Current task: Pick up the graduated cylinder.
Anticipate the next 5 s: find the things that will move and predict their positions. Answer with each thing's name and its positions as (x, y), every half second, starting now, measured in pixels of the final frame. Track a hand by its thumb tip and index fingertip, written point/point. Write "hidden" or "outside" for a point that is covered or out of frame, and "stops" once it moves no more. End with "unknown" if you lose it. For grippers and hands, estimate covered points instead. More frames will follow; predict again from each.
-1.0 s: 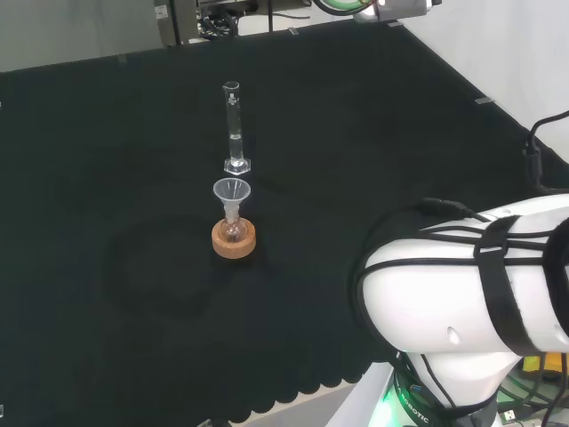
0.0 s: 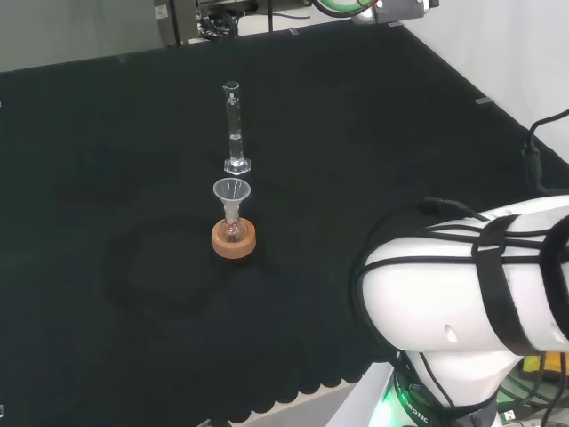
white and black robot hand: outside outside (300, 14)/(306, 5) (299, 49)/(304, 27) (286, 62)/(293, 35) (272, 75)/(282, 45) (268, 108)/(272, 77) (259, 127)/(262, 93) (248, 131)/(248, 96) (240, 132)/(239, 99) (232, 133)/(230, 101)

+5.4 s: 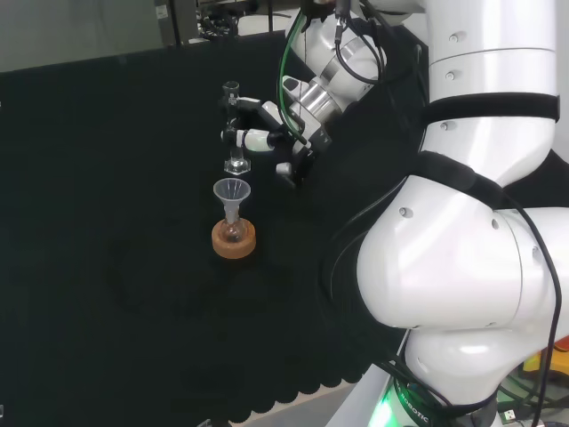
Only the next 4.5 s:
glass graduated cylinder: (235, 130) (235, 130) (235, 130) (235, 130) (235, 130) (233, 130) (232, 129) (229, 126) (238, 116) (254, 112)
white and black robot hand: (226, 134)/(223, 103) (229, 132)/(229, 102) (232, 130)/(234, 101) (234, 129)/(237, 101) (229, 130)/(227, 101) (222, 131)/(217, 106) (224, 127)/(219, 114) (217, 123)/(217, 112) (225, 114)/(226, 101) (239, 109)/(241, 94)

